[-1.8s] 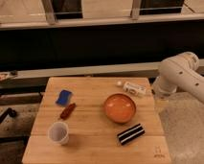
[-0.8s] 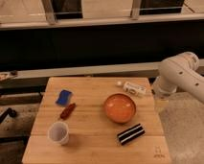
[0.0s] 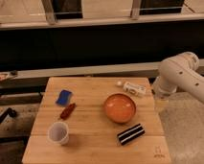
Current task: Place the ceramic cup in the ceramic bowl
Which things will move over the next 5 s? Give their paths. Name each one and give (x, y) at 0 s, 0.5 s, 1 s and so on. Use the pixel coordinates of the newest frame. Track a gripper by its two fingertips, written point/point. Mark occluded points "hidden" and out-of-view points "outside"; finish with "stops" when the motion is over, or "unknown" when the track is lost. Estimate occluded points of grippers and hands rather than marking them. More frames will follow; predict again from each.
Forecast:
robot's right gripper: (157, 119)/(151, 96) (153, 119)/(146, 96) (142, 119)/(134, 96) (132, 120)/(122, 97) (122, 122)/(110, 99) (116, 124)/(102, 102) (109, 125)/(93, 104) (105, 127)/(87, 107) (98, 128)/(78, 110) (91, 131)/(69, 114) (87, 136)/(63, 121)

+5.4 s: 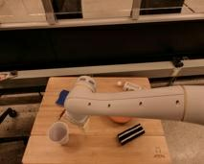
translucent white cup: (59, 133) (59, 133) (59, 133) (59, 133) (62, 132) (67, 129) (73, 123) (80, 117) (93, 112) (99, 108) (105, 104)
robot's right gripper: (85, 140)/(61, 126) (83, 144)/(59, 132) (82, 148)/(58, 137) (79, 150)/(56, 141) (73, 149)/(63, 146) (71, 143)/(70, 142) (79, 135)/(77, 135) (87, 129)/(85, 128) (98, 123)/(97, 122) (106, 118)/(105, 117) (110, 115)/(109, 114)

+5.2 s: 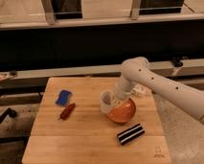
translucent white cup: (108, 102) (110, 103) (112, 103) (114, 104) (116, 104) stops
robot's right gripper: (113, 114)/(112, 113) (116, 113)/(115, 111) (118, 114)/(117, 112) (120, 115)/(119, 114) (124, 118)/(117, 112) (127, 120)/(115, 109) (123, 117)/(119, 113) (124, 118)/(119, 112) (124, 116)/(120, 113) stops

